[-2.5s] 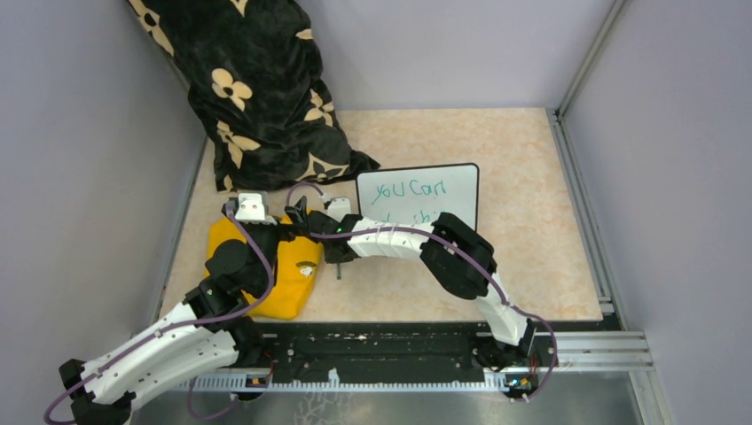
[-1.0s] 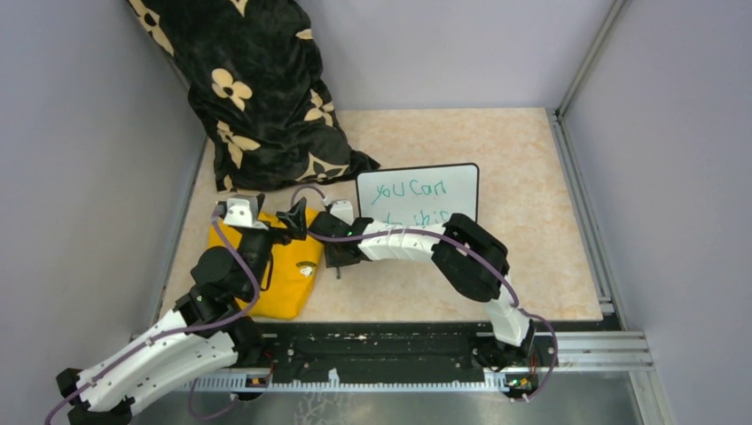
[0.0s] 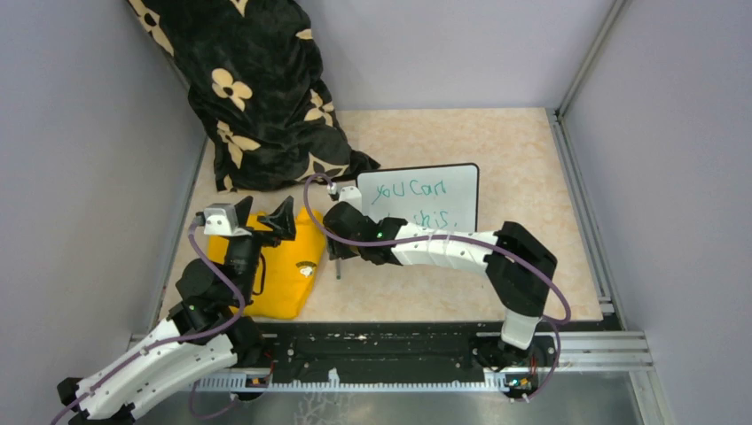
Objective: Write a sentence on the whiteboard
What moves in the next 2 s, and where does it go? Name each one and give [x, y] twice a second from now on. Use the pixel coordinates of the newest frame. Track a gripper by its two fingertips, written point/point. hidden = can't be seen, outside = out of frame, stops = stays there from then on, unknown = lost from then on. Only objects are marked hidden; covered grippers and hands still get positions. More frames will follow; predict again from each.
robot's left gripper: [254, 196]/[291, 196] [278, 198]/[315, 196] [317, 205]/[350, 196] [326, 182]/[363, 183] [305, 179]/[343, 187]
robot's right gripper: [329, 248]/[344, 244] [395, 212]/[412, 209] [465, 200]/[503, 210] [457, 161]/[501, 172] [489, 172]/[535, 177]

